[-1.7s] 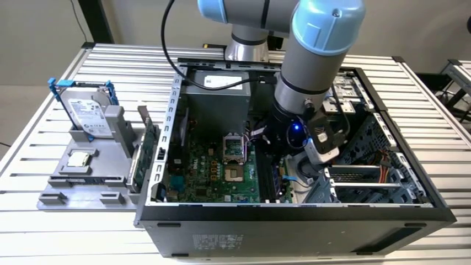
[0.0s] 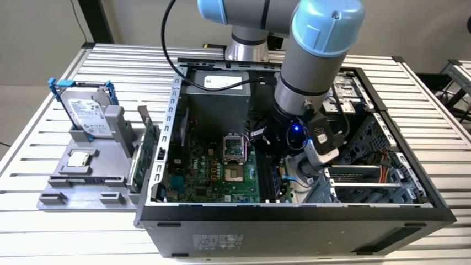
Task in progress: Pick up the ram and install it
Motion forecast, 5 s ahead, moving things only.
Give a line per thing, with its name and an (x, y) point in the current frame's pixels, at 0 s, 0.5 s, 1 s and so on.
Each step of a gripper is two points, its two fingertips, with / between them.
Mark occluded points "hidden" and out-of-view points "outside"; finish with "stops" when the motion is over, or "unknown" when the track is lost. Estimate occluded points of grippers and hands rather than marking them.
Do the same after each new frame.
gripper: (274, 163)/(274, 163) (295, 160)/(256, 159) (296, 156)/(256, 155) (299, 150)/(258, 148) (302, 144)/(259, 143) (281, 147)/(277, 147) stops

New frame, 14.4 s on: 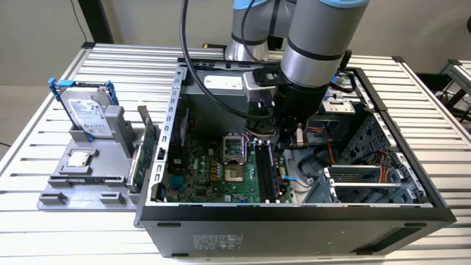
gripper: (278, 150)/(278, 150) (278, 152)/(278, 152) (277, 155)/(277, 155) (277, 160)/(277, 160) (276, 162)/(276, 162) (276, 164)/(276, 164) (275, 167)/(275, 167) (274, 169)/(274, 169) (275, 168)/(275, 168) (277, 162)/(277, 162) (279, 155)/(279, 155)

